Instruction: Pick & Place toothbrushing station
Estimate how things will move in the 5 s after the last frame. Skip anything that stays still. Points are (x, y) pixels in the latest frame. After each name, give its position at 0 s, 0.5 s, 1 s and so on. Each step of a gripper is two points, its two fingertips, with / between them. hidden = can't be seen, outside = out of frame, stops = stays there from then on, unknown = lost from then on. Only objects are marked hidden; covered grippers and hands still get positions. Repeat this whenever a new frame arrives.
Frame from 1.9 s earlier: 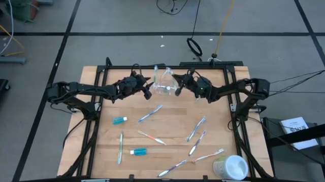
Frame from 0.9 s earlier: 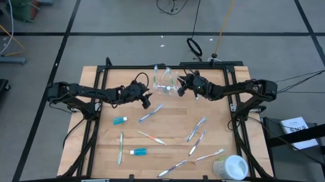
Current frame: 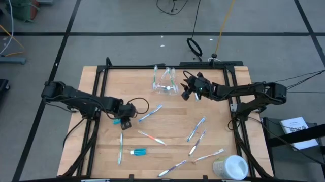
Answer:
small blue mouthwash bottle: (119, 120) (119, 121) (119, 121) (124, 118) (128, 114) hidden hidden hidden (163, 86) stops
robot's left gripper: (127, 115)/(128, 120) (124, 115)/(125, 121) (122, 117)/(123, 121) (130, 114)/(130, 117) (138, 107)/(138, 110) (161, 85)/(162, 88) (164, 75)/(166, 77) (164, 76)/(166, 78) (163, 79)/(164, 82) (162, 78)/(165, 83) (159, 82)/(161, 87)
robot's right gripper: (181, 83)/(183, 80) (181, 84)/(183, 81) (181, 84)/(183, 81) (181, 83)/(183, 80) (181, 83)/(183, 80) (180, 83)/(183, 80) (180, 83)/(183, 80) (180, 83)/(183, 80) (180, 82)/(182, 79) (180, 82)/(182, 79) (176, 89)/(178, 85)

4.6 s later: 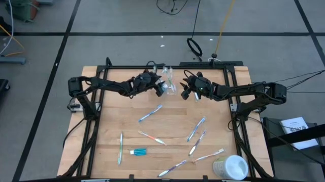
blue and white toothbrush: (150, 113) (151, 113) (151, 114) (152, 108) (153, 93) (153, 78) (157, 71) (155, 76) stops
robot's left gripper: (161, 77)/(165, 81) (156, 87)/(158, 92) (158, 103)/(160, 107) (156, 105)/(158, 109) (157, 103)/(157, 103) (152, 69)/(152, 69) (157, 63)/(157, 63) (155, 74)/(155, 74) (154, 78)/(154, 78) (151, 79)/(154, 82) (147, 76)/(152, 80)
robot's right gripper: (180, 82)/(182, 79) (176, 91)/(177, 87) (175, 91)/(177, 88) (176, 92)/(177, 88) (176, 93)/(178, 89) (177, 93)/(178, 90) (177, 93)/(178, 90) (177, 94)/(178, 90) (172, 100)/(173, 96) (175, 110)/(175, 108) (196, 127)/(198, 125)

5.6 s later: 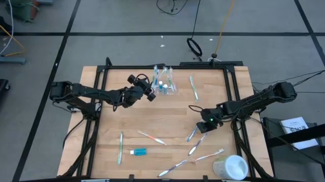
purple and white toothbrush: (198, 144) (197, 144) (197, 144) (197, 143) (197, 141) (191, 134) (186, 112) (180, 90) (175, 83) (172, 81) (171, 81)
robot's left gripper: (148, 78)/(152, 82) (148, 78)/(153, 82) (149, 79)/(154, 83) (150, 79)/(154, 83) (150, 79)/(154, 83) (150, 79)/(154, 83) (150, 79)/(154, 83) (149, 77)/(153, 81) (151, 78)/(155, 83) (151, 79)/(155, 83) (154, 86)/(158, 91)
robot's right gripper: (201, 133)/(204, 132) (203, 138)/(206, 137) (204, 136)/(208, 136) (202, 133)/(204, 133) (203, 133)/(203, 133) (197, 127)/(197, 127) (192, 103)/(192, 103) (183, 84)/(183, 84) (177, 74)/(177, 74) (174, 81)/(174, 81) (175, 83)/(175, 82)

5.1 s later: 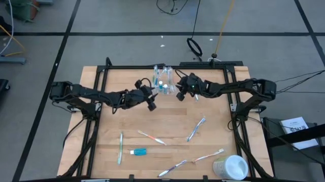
orange and white toothbrush: (152, 138) (152, 138) (152, 138) (152, 138) (153, 138) (154, 134) (158, 112) (161, 91) (158, 85) (154, 80) (151, 75)
robot's left gripper: (155, 88)/(158, 94) (159, 113)/(160, 119) (145, 128)/(145, 133) (144, 129)/(144, 134) (145, 129)/(145, 134) (147, 130)/(147, 134) (151, 120)/(151, 120) (149, 80)/(149, 80) (144, 71)/(144, 71) (151, 73)/(150, 74) (155, 74)/(152, 78)
robot's right gripper: (176, 85)/(177, 83) (181, 81)/(183, 77) (184, 78)/(186, 75) (183, 77)/(185, 73) stops

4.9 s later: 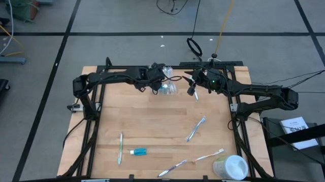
blue and white toothbrush: (196, 129) (196, 129) (196, 129) (196, 129) (196, 129) (196, 129) (196, 129) (195, 128) (193, 127) (192, 123) (190, 111)
robot's left gripper: (153, 74)/(150, 77) (150, 67)/(150, 73) (128, 73)/(131, 78) (126, 81)/(129, 86) (133, 92)/(135, 96) (138, 99)/(140, 102) (140, 97)/(142, 101) stops
robot's right gripper: (183, 75)/(185, 72) (184, 77)/(186, 74) (192, 80)/(194, 78) (194, 83)/(197, 82) (190, 94)/(191, 93) (191, 110)/(192, 108) (194, 124)/(197, 124) (198, 126)/(201, 126) (197, 123)/(199, 124) (198, 121)/(198, 121) (192, 115)/(192, 115)

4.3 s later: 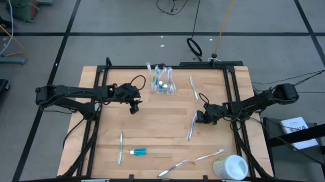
blue and white toothbrush: (192, 126) (191, 115) (189, 104) (181, 90) (172, 79) (169, 82) (166, 83) stops
robot's left gripper: (141, 97)/(142, 101) (141, 97)/(142, 101) (141, 97)/(142, 101) (144, 95)/(145, 99) (144, 95)/(145, 100) (143, 99)/(144, 104) (144, 103)/(145, 107) (146, 101)/(146, 106) (148, 98)/(148, 103) (147, 97)/(148, 102) (145, 100)/(146, 105)
robot's right gripper: (199, 121)/(199, 121) (191, 115)/(191, 115) (191, 104)/(191, 104) (185, 82)/(185, 82) (174, 74)/(174, 74) (174, 80)/(174, 80) (173, 79)/(173, 79) (167, 83)/(168, 79) (165, 83)/(167, 79) (163, 81)/(165, 77) (165, 78)/(165, 77)

